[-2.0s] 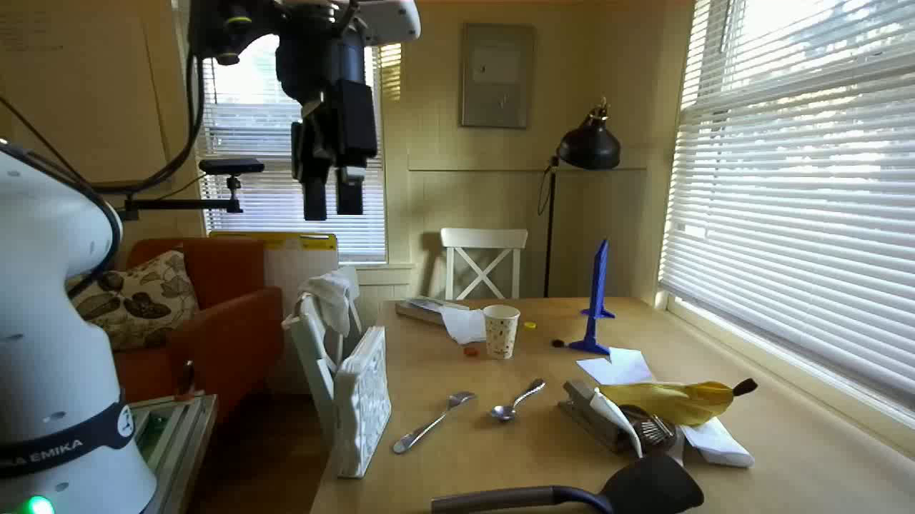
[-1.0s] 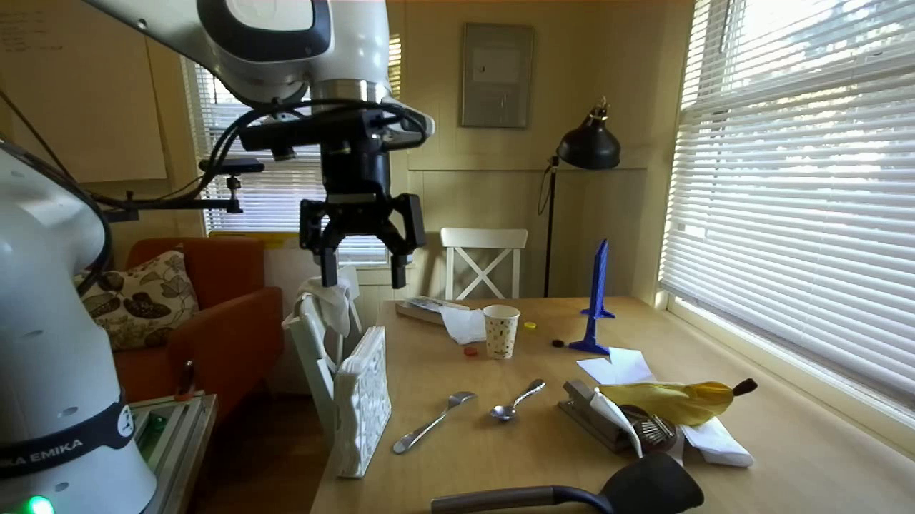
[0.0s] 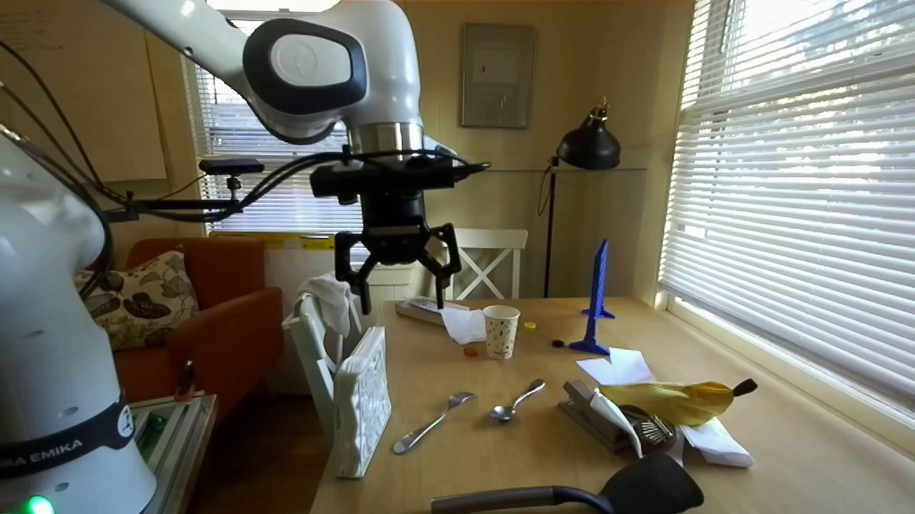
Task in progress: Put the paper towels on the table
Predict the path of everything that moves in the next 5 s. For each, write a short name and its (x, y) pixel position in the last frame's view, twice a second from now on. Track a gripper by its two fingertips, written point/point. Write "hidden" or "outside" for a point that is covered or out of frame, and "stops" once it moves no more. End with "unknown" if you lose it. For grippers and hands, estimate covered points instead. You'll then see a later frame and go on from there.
gripper: (440, 307)/(372, 313) (439, 331)/(379, 330) (437, 347)/(383, 341) (426, 355)/(374, 345) (427, 356)/(374, 345) (430, 356)/(376, 345) (432, 358)/(379, 348) (433, 360)/(379, 350) (428, 360)/(376, 350) stops

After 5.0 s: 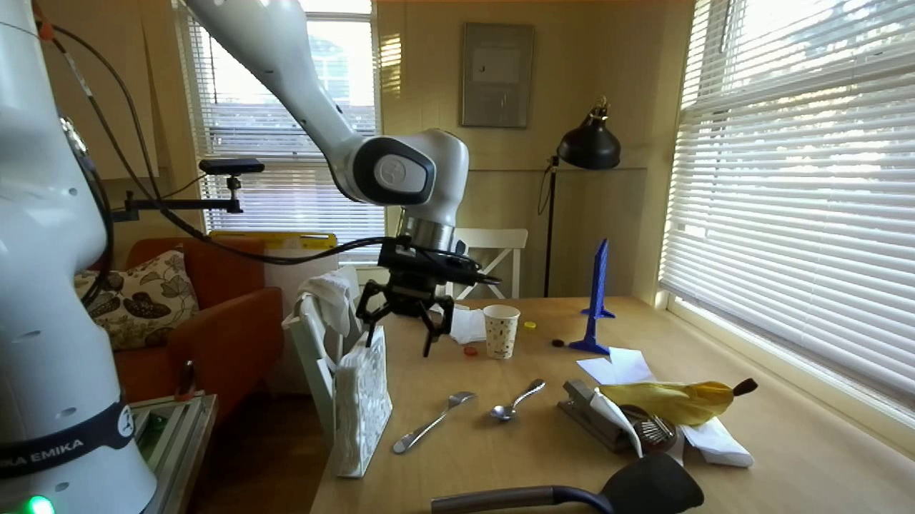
gripper: (425, 356)/(373, 347) (427, 353)/(375, 345) (430, 360)/(377, 352) (435, 361)/(380, 355) (429, 357)/(375, 351) (422, 354)/(380, 349) (405, 357)/(392, 356) (403, 343)/(380, 340) (399, 332)/(369, 327) (389, 340)/(372, 337) (376, 345)/(374, 344)

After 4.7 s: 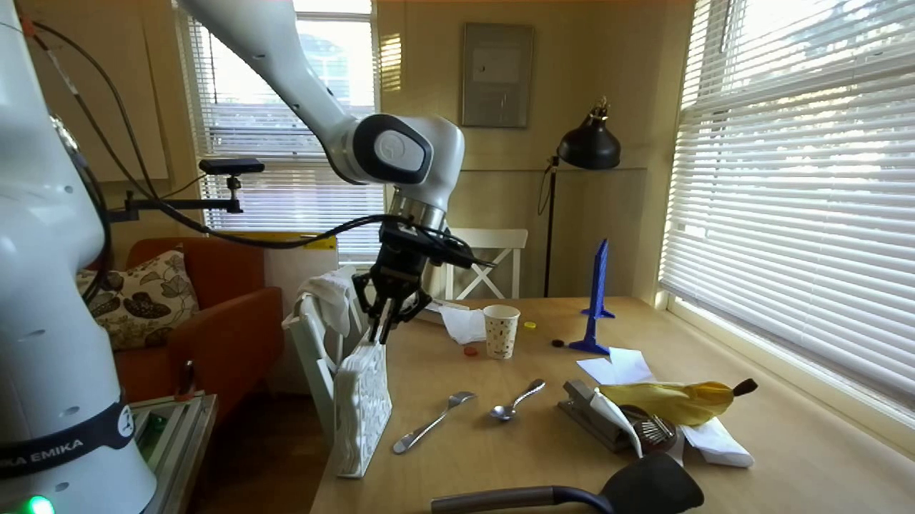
gripper: (384, 343)/(373, 341) (374, 345)/(374, 345) (377, 336)/(377, 336) (389, 327)/(372, 323) (389, 339)/(365, 334) (382, 347)/(368, 344) (373, 350)/(373, 350) (375, 345)/(374, 345) (381, 323)/(377, 322) (396, 323)/(363, 317) (401, 331)/(353, 321)

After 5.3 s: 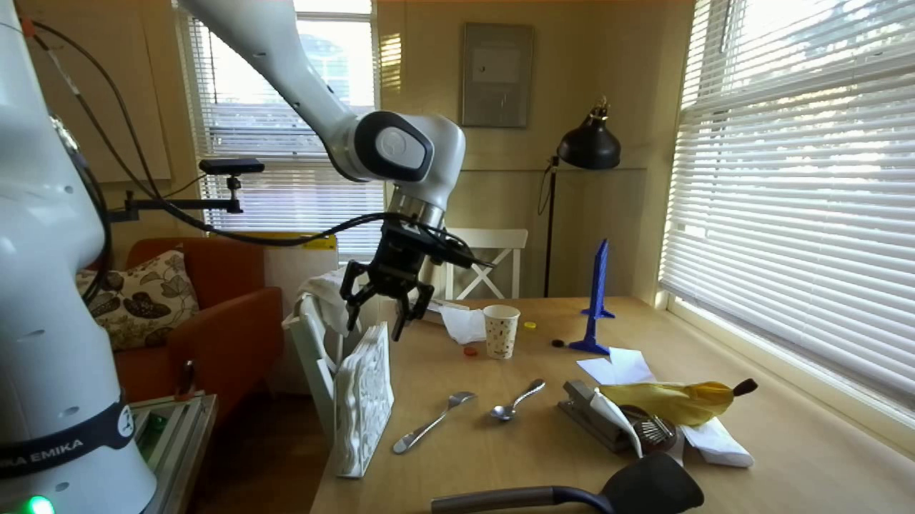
white paper towels: (365, 395) (366, 395) (367, 394) (368, 385) (372, 361) (404, 305) (436, 280) (449, 320) (458, 353) (466, 353) (508, 342)
gripper: (395, 340)/(353, 330) (386, 350)/(354, 342) (372, 350)/(367, 349) (374, 342)/(372, 342) (381, 308)/(379, 308) (405, 248)/(402, 248) (436, 199)/(433, 200) (454, 253)/(451, 254) (467, 301)/(464, 302) (468, 301)/(465, 302) (511, 288)/(509, 289)

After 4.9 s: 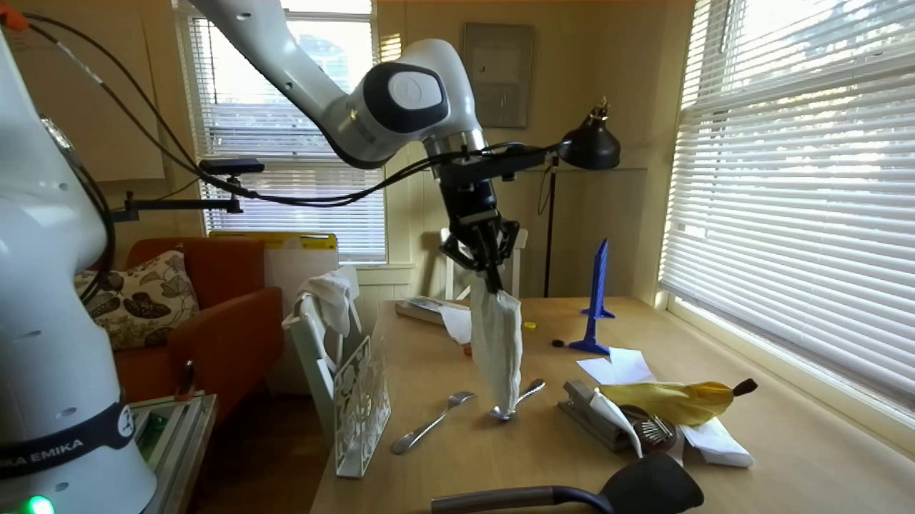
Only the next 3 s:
white paper towels: (496, 343) (542, 338) (568, 351) (539, 367) (514, 380) (499, 392) (488, 401)
gripper: (499, 290)/(496, 291) (545, 284)/(542, 285) (578, 295)/(576, 297) (545, 332)/(543, 333) (497, 342)/(492, 343) (505, 312)/(477, 314) (506, 276)/(474, 283)

